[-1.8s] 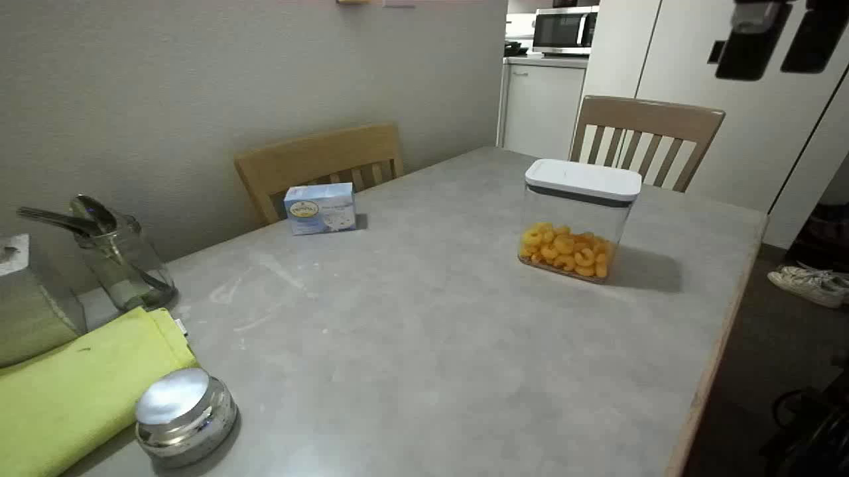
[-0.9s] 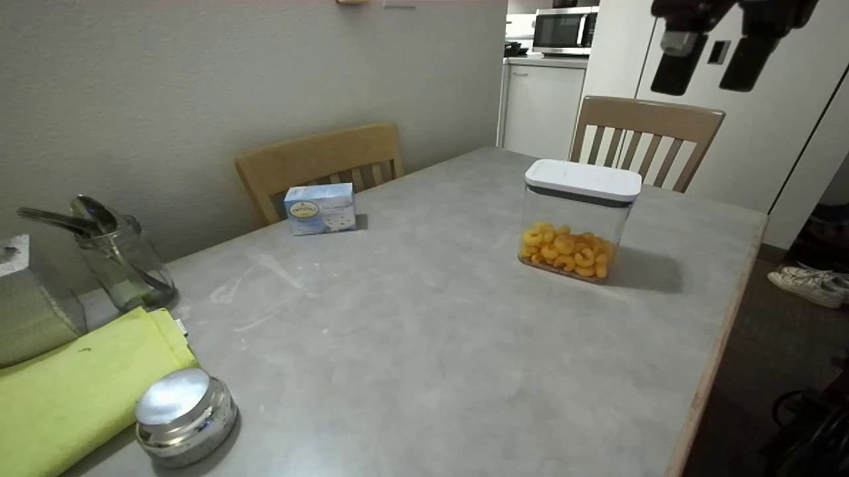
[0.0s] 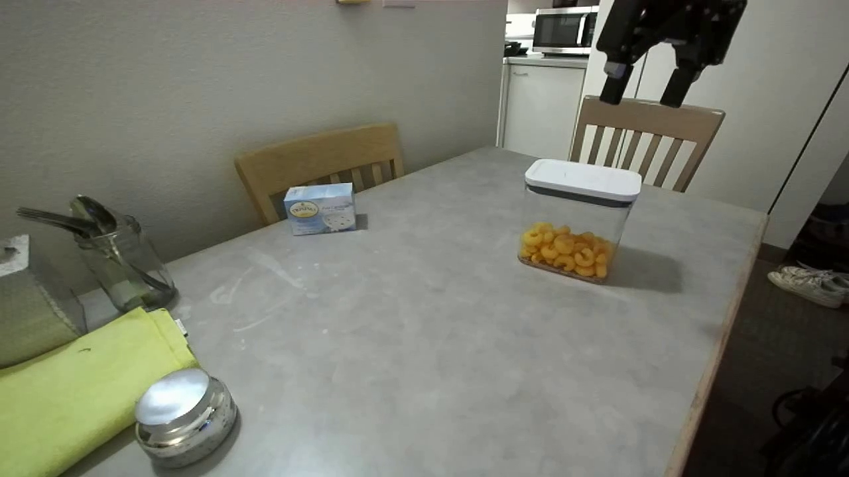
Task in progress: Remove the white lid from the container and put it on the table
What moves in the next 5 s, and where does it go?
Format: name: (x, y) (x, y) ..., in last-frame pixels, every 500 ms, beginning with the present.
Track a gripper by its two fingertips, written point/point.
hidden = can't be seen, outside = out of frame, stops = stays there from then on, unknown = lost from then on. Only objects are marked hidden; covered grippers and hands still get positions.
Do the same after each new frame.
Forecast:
gripper: (666, 106)/(611, 103) (647, 118)/(604, 114) (617, 125)/(591, 122) (576, 119)/(572, 119) (574, 143)/(573, 143) (582, 156)/(582, 156) (592, 171)/(592, 171) (598, 179)/(598, 179) (585, 173)/(585, 173) stops

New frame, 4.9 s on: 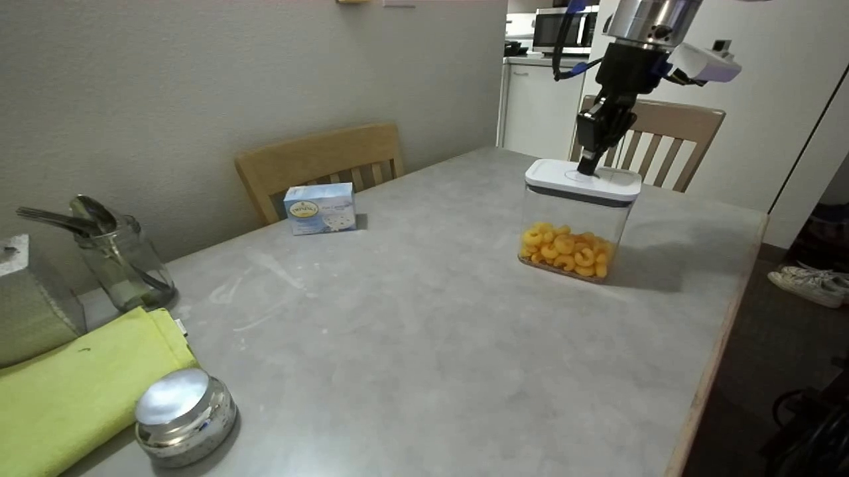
gripper: (584, 173)/(584, 173) (578, 175)/(578, 175) (575, 175)/(575, 175) (572, 175)/(572, 175) (568, 177)/(568, 177) (572, 179)/(571, 180) (572, 180)/(572, 180) (576, 178)/(573, 180) (586, 158)/(569, 166) (597, 159)/(572, 170) (593, 166)/(569, 177)

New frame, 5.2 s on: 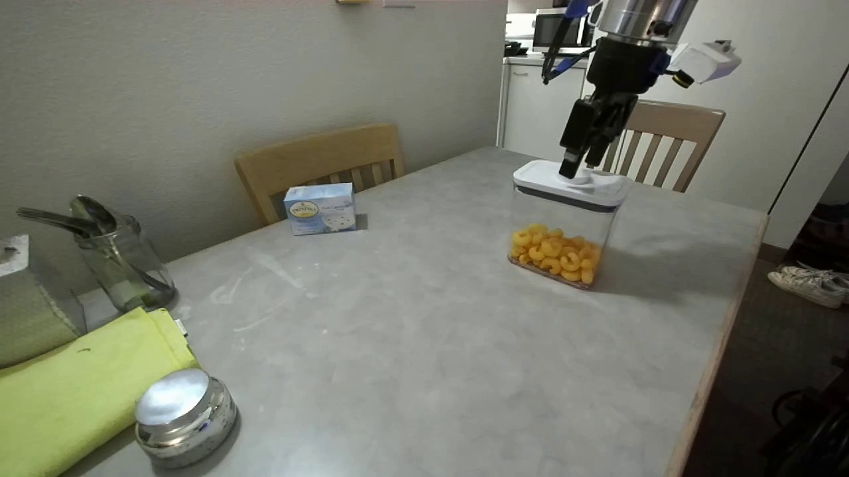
white rectangular lid: (572, 186) (571, 185) (566, 184) (566, 184) (566, 184) (566, 184) (566, 184) (566, 183) (558, 164) (547, 141) (527, 146)
gripper: (590, 165)/(567, 176) (585, 170)/(563, 180) (580, 170)/(558, 180) (574, 169)/(551, 178) (566, 169)/(551, 175) (573, 169)/(548, 178) (568, 170)/(552, 175) (569, 169)/(552, 174) (567, 146)/(548, 150) (556, 116)/(535, 119) (528, 126)/(505, 128)

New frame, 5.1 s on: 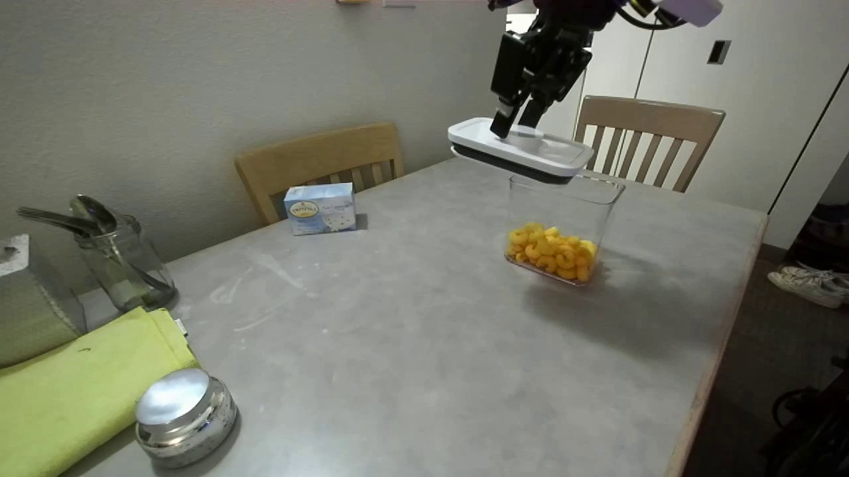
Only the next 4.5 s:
white rectangular lid: (520, 151) (514, 191) (524, 236) (535, 283) (547, 329) (540, 330) (528, 320) (522, 320) stops
gripper: (522, 132)/(499, 134) (517, 169)/(491, 174) (531, 205)/(501, 214) (537, 257)/(507, 269) (545, 300)/(519, 313) (538, 302)/(515, 317) (527, 294)/(503, 307) (524, 293)/(498, 306) (527, 262)/(482, 282) (539, 224)/(490, 240)

